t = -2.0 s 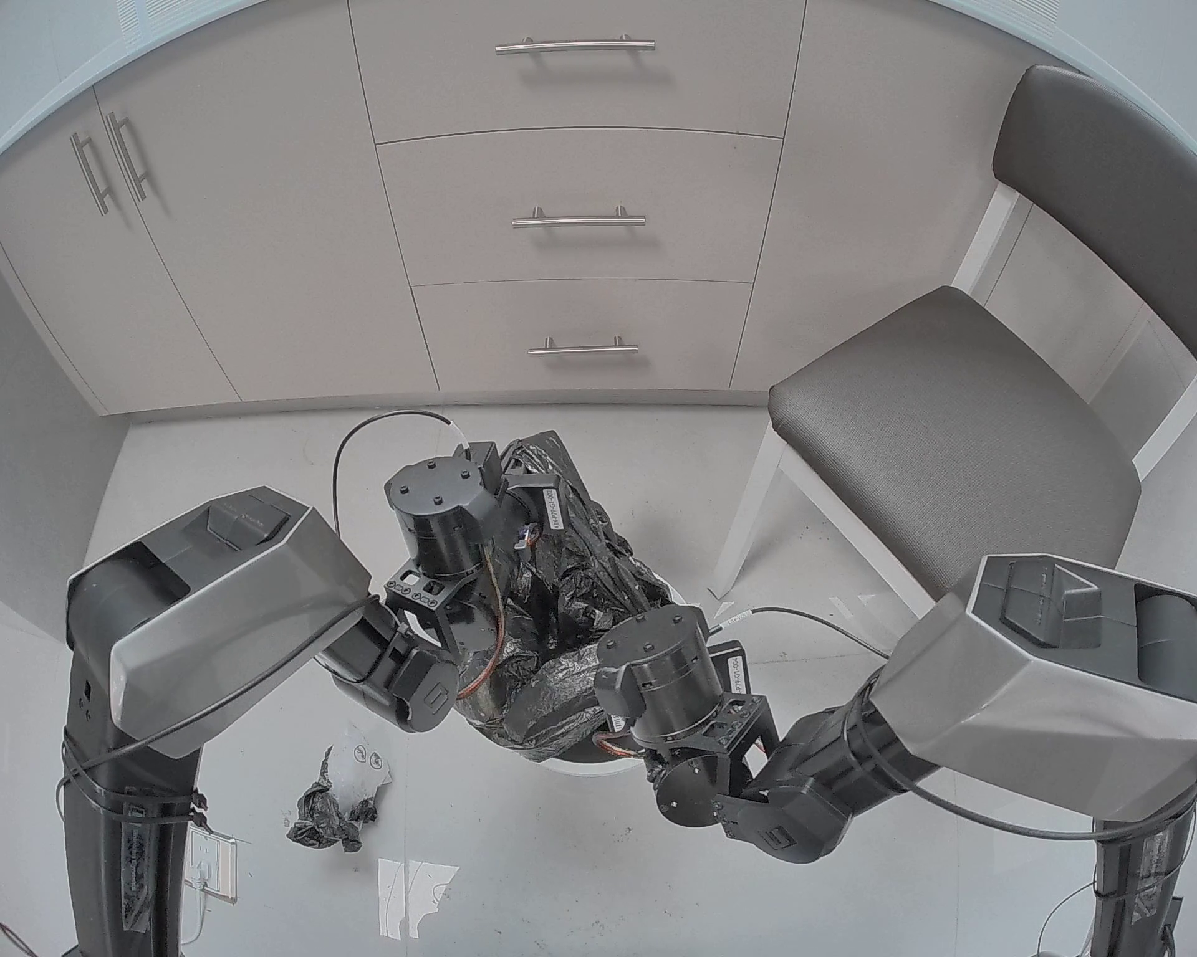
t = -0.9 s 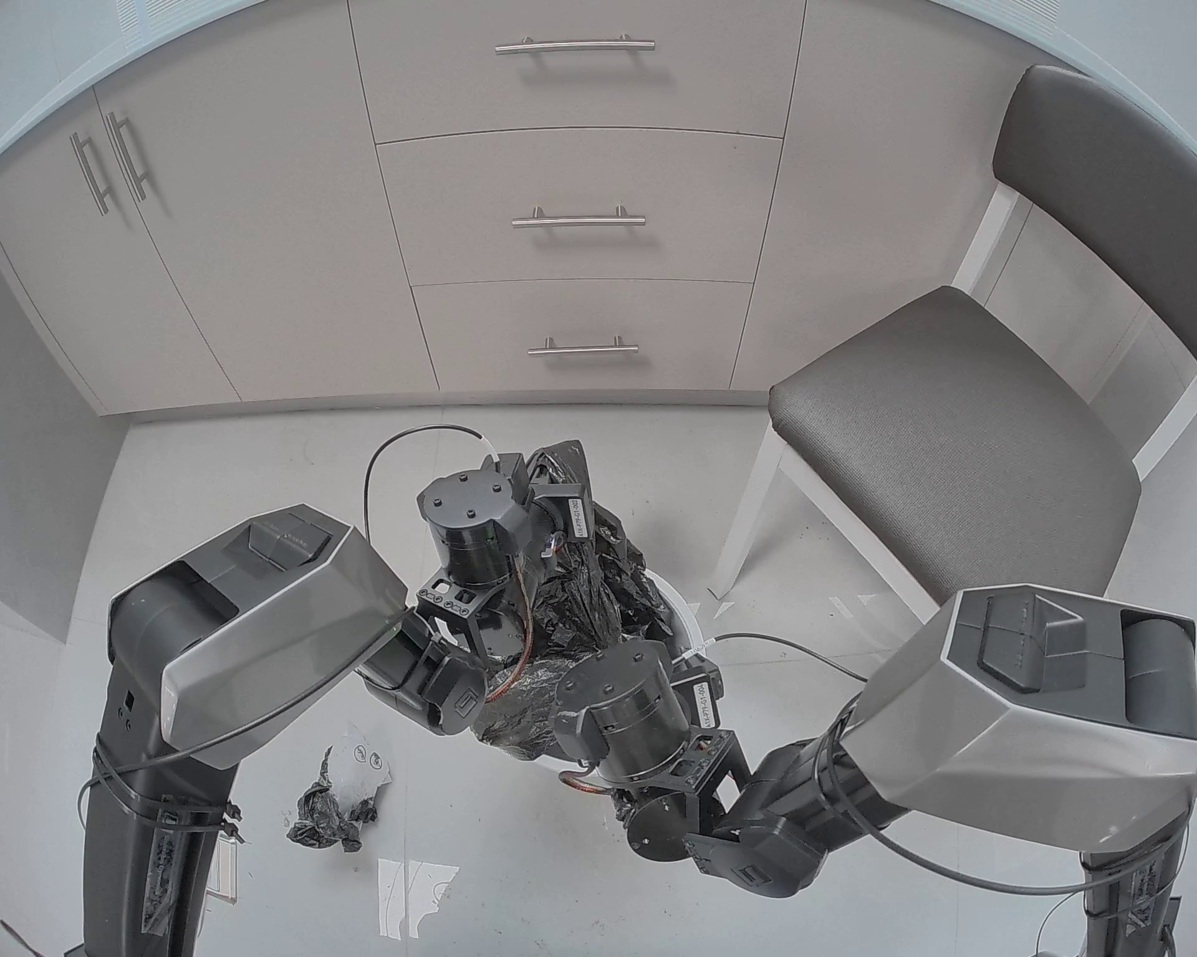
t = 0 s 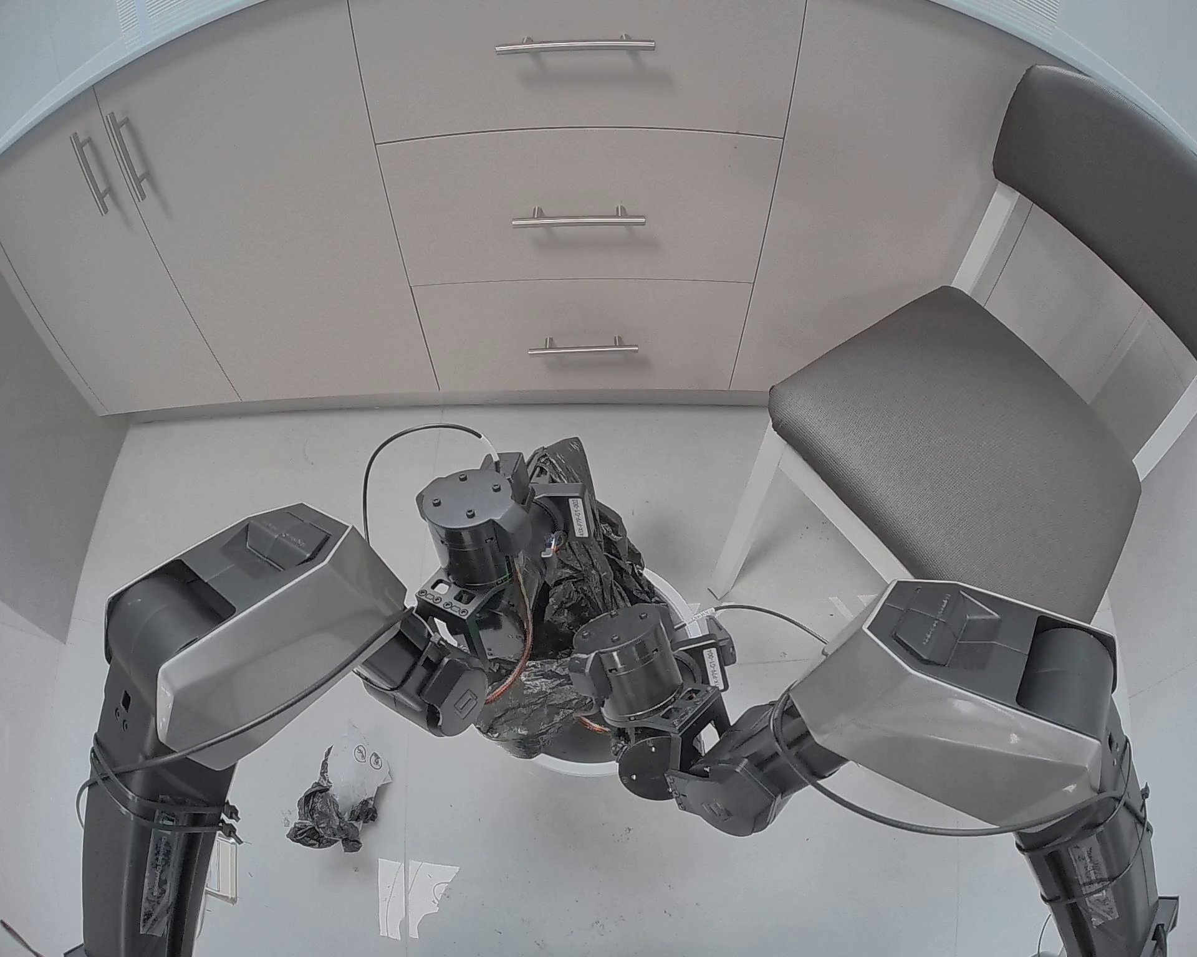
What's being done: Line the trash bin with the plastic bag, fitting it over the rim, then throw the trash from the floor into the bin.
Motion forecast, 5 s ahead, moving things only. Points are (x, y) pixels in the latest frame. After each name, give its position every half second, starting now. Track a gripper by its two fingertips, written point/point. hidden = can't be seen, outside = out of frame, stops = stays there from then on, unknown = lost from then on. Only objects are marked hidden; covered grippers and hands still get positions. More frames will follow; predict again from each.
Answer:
black plastic bag: (559, 600) (561, 600) (578, 622) (585, 632) (589, 632) (592, 635) (596, 647) stops
robot's left gripper: (544, 456)/(548, 456) (547, 454)/(551, 454) (584, 500)/(589, 500) (605, 514)/(610, 514) (614, 488)/(618, 488) (636, 496)/(641, 496) (625, 510)/(630, 510) (607, 494)/(612, 494) (605, 525)/(610, 526) (600, 530)/(604, 531) (595, 526)/(600, 527)
robot's right gripper: (609, 639)/(707, 616) (651, 645)/(748, 623) (669, 672)/(767, 650) (672, 687)/(770, 664) (683, 691)/(780, 668) (706, 705)/(802, 679) (716, 722)/(812, 692) (709, 706)/(806, 680) (673, 676)/(772, 646) (655, 630)/(751, 603) (670, 609)/(762, 586)

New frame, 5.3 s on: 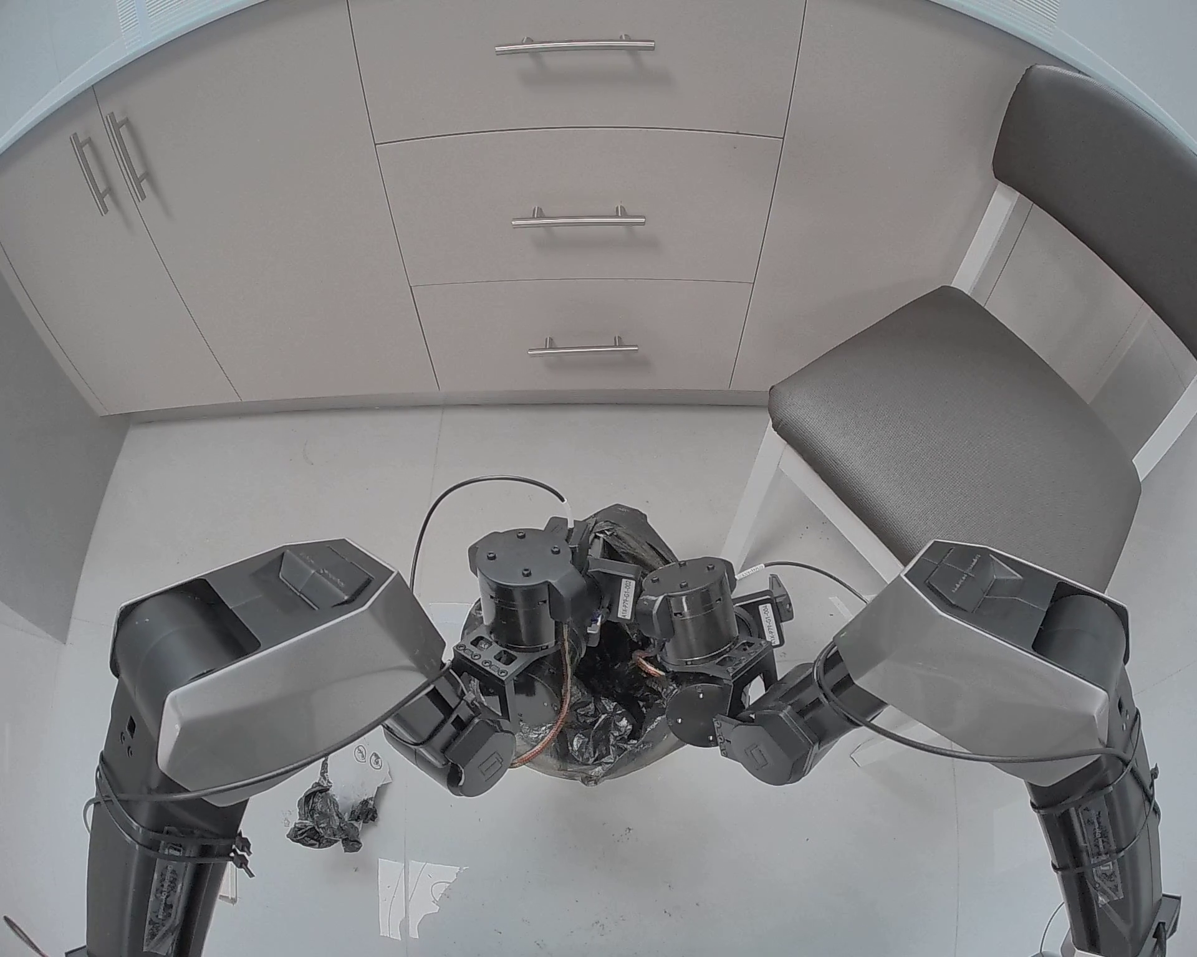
robot's left gripper: (594, 527)/(599, 528) (584, 517)/(591, 518) (531, 505)/(631, 520) (496, 504)/(591, 515) (485, 509)/(577, 519) (467, 516)/(554, 525) (457, 520)/(540, 527) (450, 532)/(532, 537) (459, 523)/(546, 522) (467, 525)/(561, 522) (470, 546)/(563, 545)
robot's right gripper: (678, 597)/(770, 575) (676, 573)/(768, 554) (673, 565)/(765, 547) (669, 545)/(762, 532) (678, 531)/(768, 523) (681, 542)/(769, 534) (692, 544)/(778, 536) (708, 547)/(791, 540) (718, 549)/(799, 542) (690, 558)/(776, 539) (673, 581)/(761, 554)

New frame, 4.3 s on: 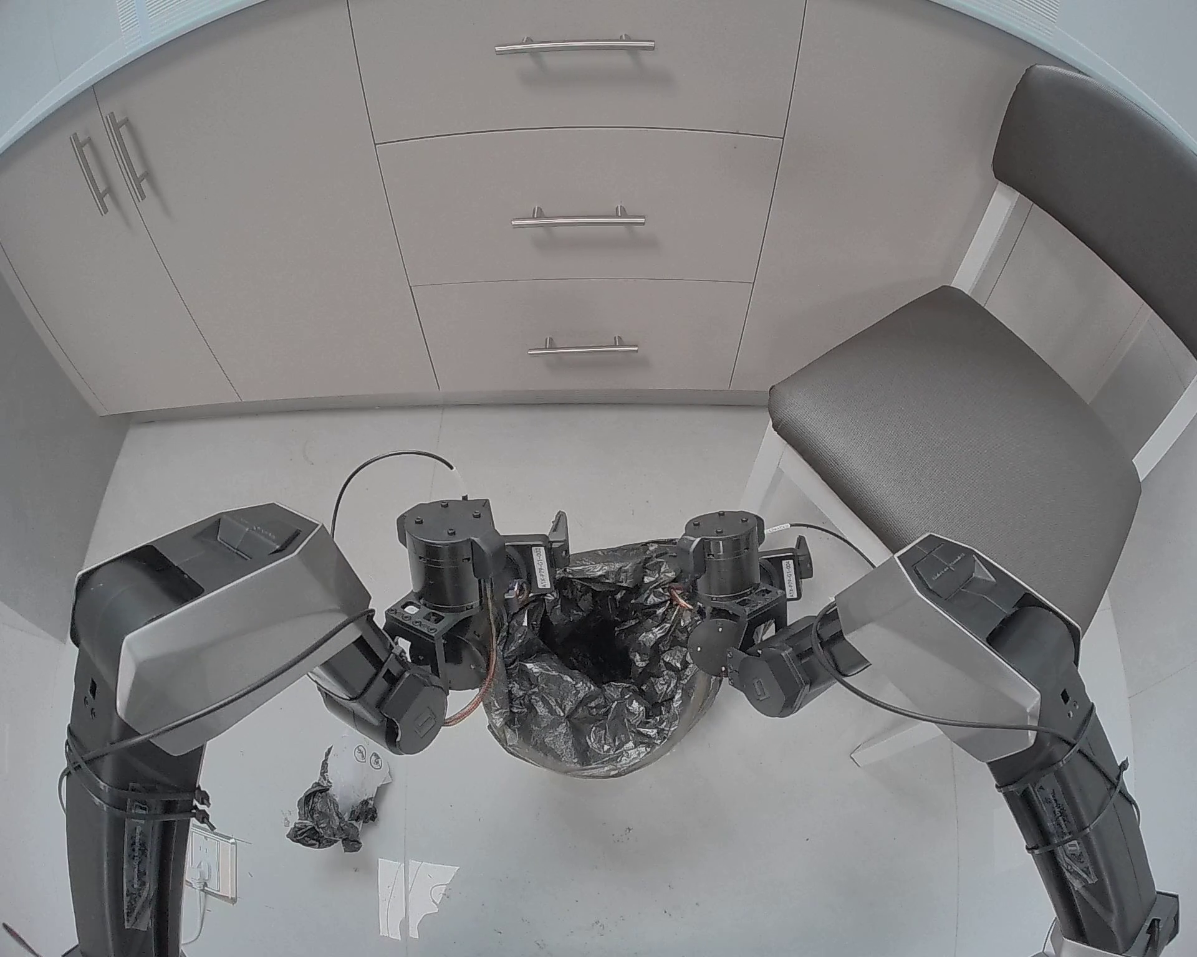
robot's left gripper: (466, 522)/(559, 518) (469, 539)/(562, 537) (477, 567)/(568, 569) (464, 576)/(550, 581) (471, 595)/(556, 604) (472, 609)/(556, 619) (475, 611)/(559, 622) (490, 596)/(577, 607) (488, 577)/(578, 587) (482, 574)/(572, 583) (462, 559)/(553, 568)
robot's right gripper: (714, 547)/(797, 537) (682, 564)/(771, 539) (649, 611)/(738, 579) (669, 612)/(756, 582) (681, 610)/(767, 583) (684, 624)/(768, 596) (639, 589)/(732, 560) (634, 561)/(727, 537) (643, 577)/(731, 554) (662, 601)/(745, 578) (657, 601)/(743, 576)

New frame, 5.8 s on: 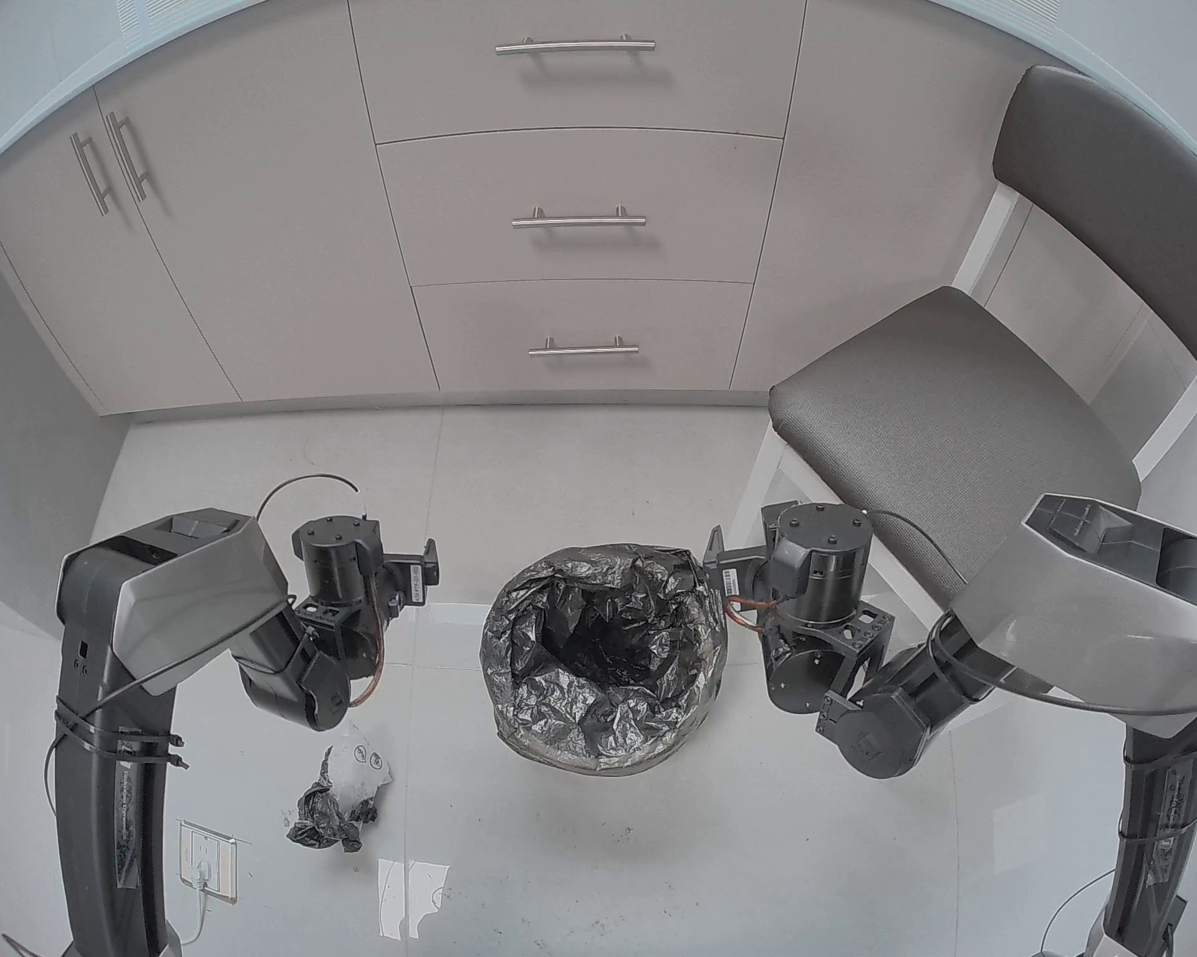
crumpled black and white plastic trash: (339, 800) (340, 803) (342, 805) (346, 824) (346, 829) (340, 807) (351, 746) (432, 667) (451, 639) (462, 641) (486, 636)
gray padded chair with white frame: (993, 396) (993, 396) (993, 396) (993, 396) (993, 396) (993, 396) (995, 395) (1002, 389) (1001, 393) (971, 413) (971, 413)
robot's left gripper: (347, 541)/(429, 544) (339, 497)/(412, 496) (340, 731)/(407, 742) (335, 780)/(400, 787) (357, 787)/(378, 789) (360, 779)/(366, 780) (366, 696)/(373, 697) (481, 596)/(489, 598) (511, 568)/(519, 572) (512, 567)/(521, 570) (547, 566)/(556, 569)
robot's right gripper: (723, 524)/(826, 508) (738, 503)/(839, 491) (744, 499)/(844, 489) (744, 505)/(842, 495) (743, 511)/(840, 500) (745, 514)/(842, 503) (749, 499)/(848, 490) (783, 474)/(888, 468) (759, 500)/(873, 489) (740, 528)/(855, 511) (762, 493)/(880, 480)

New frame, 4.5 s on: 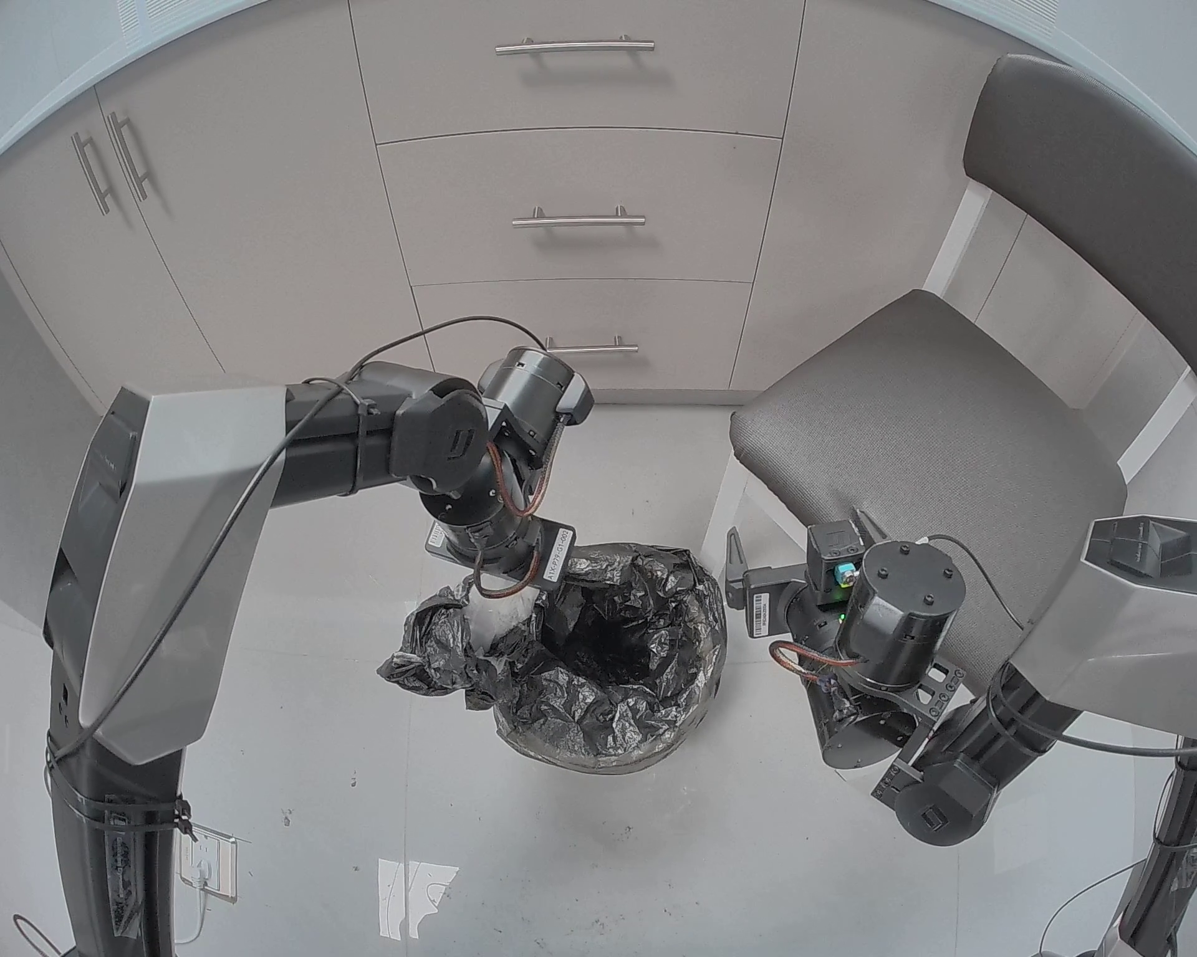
crumpled black and white plastic trash: (462, 641) (486, 636) (514, 649) (528, 655) (543, 660) (565, 661) (583, 667) (587, 673) (587, 675) (587, 681) (589, 685)
robot's left gripper: (512, 567)/(521, 570) (547, 566)/(556, 569) (584, 579)/(593, 583) (596, 591)/(605, 596) (613, 577)/(622, 581) (623, 559)/(632, 563) (584, 535)/(673, 580) (585, 535)/(675, 579) (591, 563)/(595, 564) (584, 591)/(587, 592) (599, 627)/(602, 627)
robot's right gripper: (740, 528)/(855, 511) (762, 493)/(880, 480) (835, 428)/(959, 425) (872, 415)/(995, 418) (879, 415)/(1001, 419) (885, 413)/(1006, 418) (890, 412)/(1011, 418) (890, 415)/(1011, 420) (889, 404)/(1011, 412) (886, 404)/(1008, 412) (878, 408)/(1000, 416)

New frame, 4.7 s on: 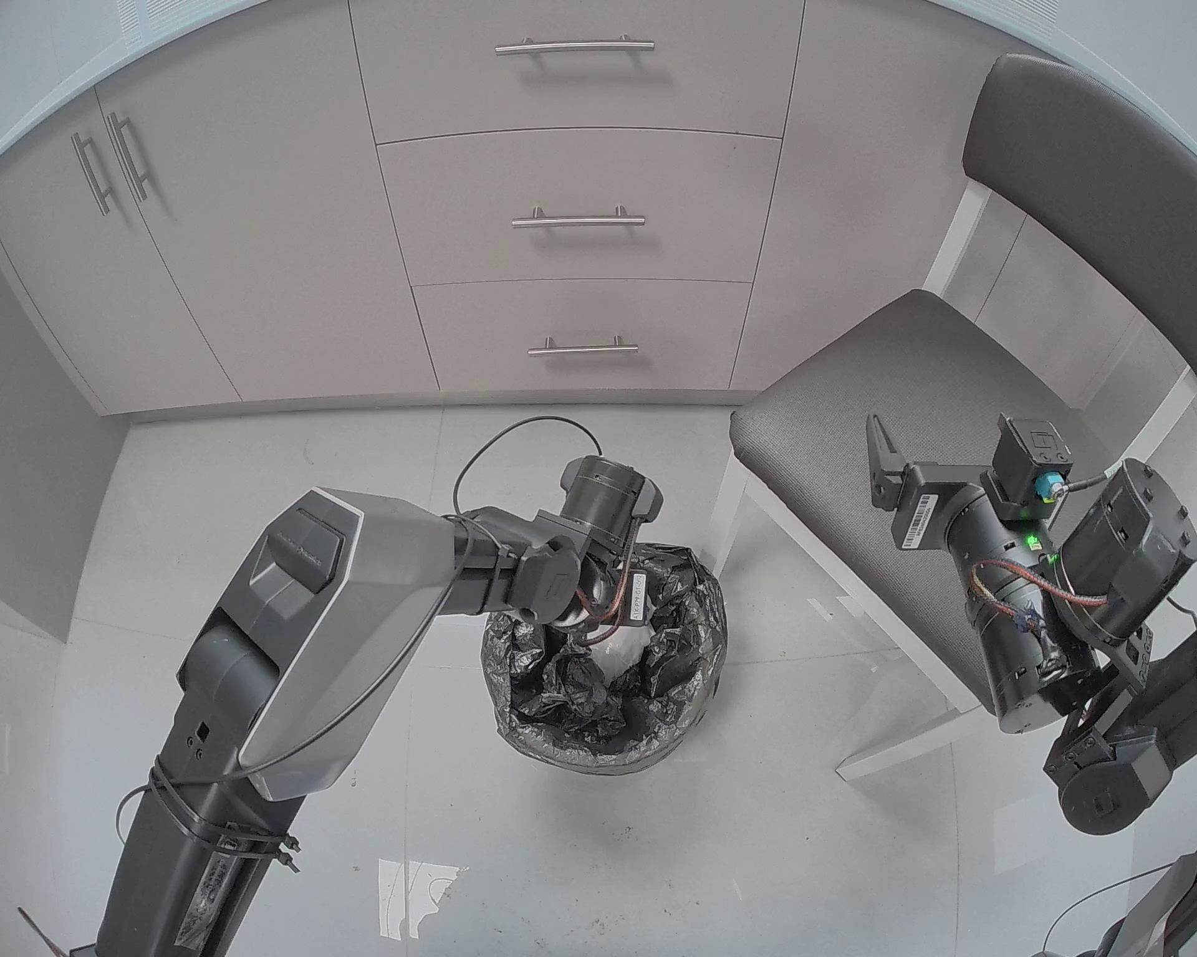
robot's left gripper: (597, 599)/(601, 600) (596, 654)/(599, 654) (588, 697)/(591, 697) (583, 703)/(586, 703) (607, 591)/(610, 592) (567, 404)/(571, 406) (176, 399)/(180, 401) outside outside outside (15, 764)/(17, 765)
robot's right gripper: (883, 405)/(1004, 413) (877, 411)/(999, 418) (874, 418)/(996, 423) (872, 422)/(994, 426) (868, 429)/(990, 431) (911, 414)/(1026, 422) (1120, 391)/outside outside outside outside (1195, 741)/outside

